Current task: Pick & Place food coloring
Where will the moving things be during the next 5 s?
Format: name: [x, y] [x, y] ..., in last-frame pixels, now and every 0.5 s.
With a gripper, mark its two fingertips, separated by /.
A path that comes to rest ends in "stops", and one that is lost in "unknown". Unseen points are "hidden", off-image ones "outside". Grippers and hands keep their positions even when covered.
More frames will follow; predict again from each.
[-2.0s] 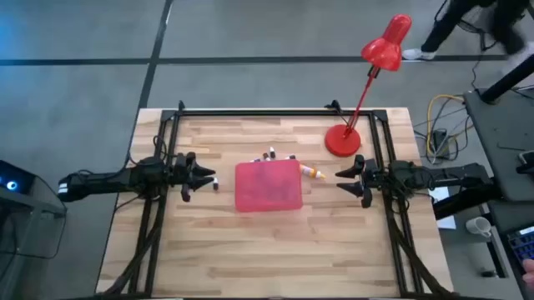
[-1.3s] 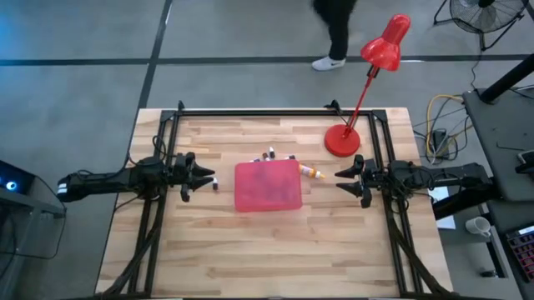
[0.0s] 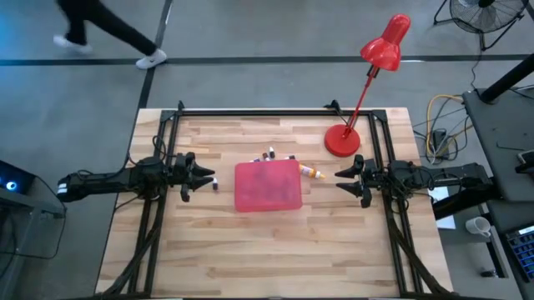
robot's left gripper: [215, 175]/[215, 180] [215, 175]/[215, 180] [215, 175]/[215, 180] [215, 170]/[215, 175] [211, 156]/[211, 156] [204, 143]/[204, 143] [215, 158]/[216, 157] [223, 165]/[223, 165] [223, 164]/[223, 164] [225, 171]/[225, 171] [224, 166]/[224, 166]
robot's right gripper: [336, 184]/[335, 176] [336, 184]/[335, 176] [337, 178]/[335, 174] [339, 156]/[340, 155] [336, 158]/[336, 158] [320, 164]/[323, 163] [316, 169]/[322, 168] [314, 168]/[321, 168] [310, 176]/[316, 175] [309, 175]/[312, 175] [310, 175]/[310, 175]

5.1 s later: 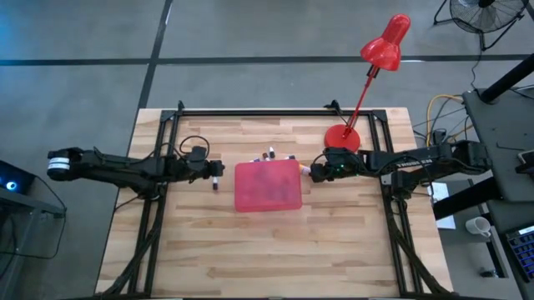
pink plastic bin: [268, 186] [268, 186] [268, 186] [268, 186] [266, 187] [264, 184] [265, 178] [265, 171] [262, 162] [254, 136] [244, 136]
robot's left gripper: [226, 167]/[226, 167] [227, 173]/[227, 173] [232, 179]/[232, 179] [232, 180]/[232, 180] [232, 182]/[232, 182] [232, 179]/[232, 179] [235, 174]/[235, 174] [234, 165]/[234, 165] [228, 151]/[228, 151] [216, 122]/[216, 122] [210, 126]/[210, 126]
robot's right gripper: [309, 174]/[309, 174] [307, 177]/[307, 177] [308, 170]/[308, 170] [307, 169]/[307, 169] [300, 175]/[300, 175] [293, 171]/[293, 171] [294, 161]/[294, 161] [298, 158]/[298, 158] [296, 156]/[296, 156] [288, 129]/[288, 129] [274, 137]/[274, 137]

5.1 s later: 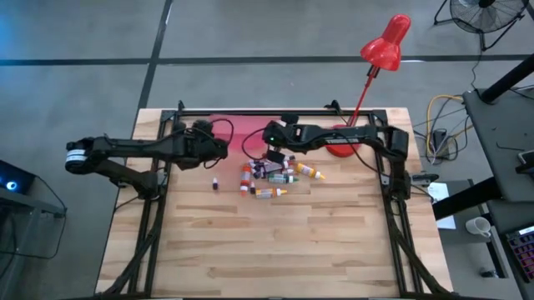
pink plastic bin: [242, 137] [237, 148] [236, 149] [235, 144] [236, 142] [228, 144] [215, 147] [206, 151] [209, 149] [218, 146] [226, 142]
robot's left gripper: [209, 129]/[209, 129] [206, 146]/[206, 146] [206, 162]/[206, 162] [203, 148]/[203, 148] [205, 143]/[205, 143] [203, 157]/[203, 157] [210, 160]/[210, 160] [210, 159]/[210, 159] [216, 147]/[216, 147] [233, 151]/[233, 151] [258, 130]/[258, 130]
robot's right gripper: [272, 137]/[272, 137] [269, 144]/[269, 144] [270, 151]/[270, 151] [272, 154]/[272, 154] [266, 151]/[266, 151] [261, 146]/[261, 146] [251, 138]/[251, 138] [263, 141]/[263, 141] [275, 147]/[275, 147] [308, 152]/[308, 152] [319, 161]/[319, 161]

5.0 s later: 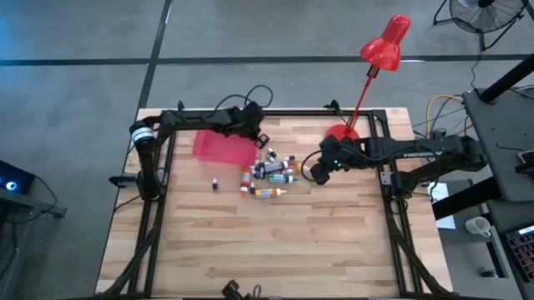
pink plastic bin: [226, 142] [227, 140] [228, 140] [228, 140] [228, 140] [236, 137] [246, 137] stops
small dark food coloring bottle: [272, 153] [272, 153] [272, 153] [272, 153] [272, 153] [275, 151] [281, 145] [286, 139] [285, 141] hidden hidden
small dark food coloring bottle: [270, 158] [270, 158] [270, 158] [270, 158] [270, 158] [274, 157] [282, 154] [282, 153] [283, 155] hidden hidden
small purple food coloring bottle: [258, 159] [259, 159] [259, 159] [259, 159] [259, 159] [266, 160] stops
robot's left gripper: [258, 130]/[258, 130] [251, 122]/[251, 122] [228, 110]/[228, 110] [191, 122]/[191, 122] [188, 146]/[188, 146] [202, 147]/[202, 147] [215, 148]/[215, 148] [213, 147]/[213, 147] [201, 146]/[201, 146] stops
robot's right gripper: [319, 161]/[319, 161] [319, 156]/[319, 156] [317, 156]/[317, 156] [315, 155]/[315, 155] [314, 154]/[314, 154] [314, 154]/[314, 154] [314, 154]/[314, 154] [311, 162]/[311, 162] [301, 160]/[304, 156] [295, 146]/[299, 141] [285, 148]/[288, 143]

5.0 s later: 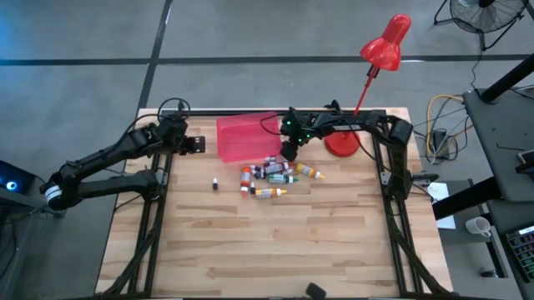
robot's right gripper: [285, 148]/[288, 143] [283, 146]/[285, 142] [284, 146]/[285, 145] [281, 129]/[281, 127] [268, 131]/[273, 124] [299, 156]/[300, 145] [294, 159]/[294, 148] [292, 161]/[290, 151] [291, 162]/[291, 152] [291, 162]/[290, 156] [294, 160]/[294, 158]

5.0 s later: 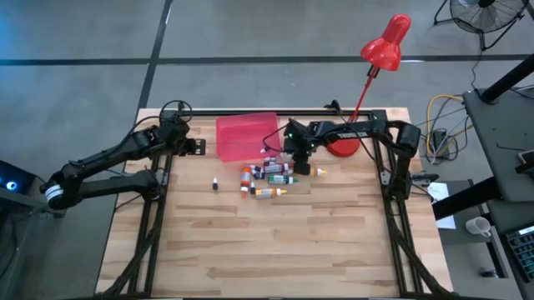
pink plastic bin: [248, 137] [248, 137] [248, 137] [248, 137] [244, 137] [243, 137] [242, 137] [239, 137] [235, 137] stops
small dark food coloring bottle: [265, 150] [265, 150] [265, 150] [265, 150] [263, 150] [261, 150] [260, 150] [258, 151] [253, 152] stops
small dark food coloring bottle: [286, 155] [264, 133] [239, 145] [240, 146] [236, 145] [234, 145] [234, 145] [232, 145] [226, 145] stops
robot's right gripper: [294, 160]/[294, 158] [263, 128]/[264, 123] [287, 150]/[289, 141] [282, 149]/[286, 142] [268, 136]/[272, 129] [289, 149]/[296, 146] [279, 150]/[285, 149] [271, 148]/[277, 145] [267, 146]/[273, 142] [268, 151]/[274, 146] [267, 155]/[273, 150]

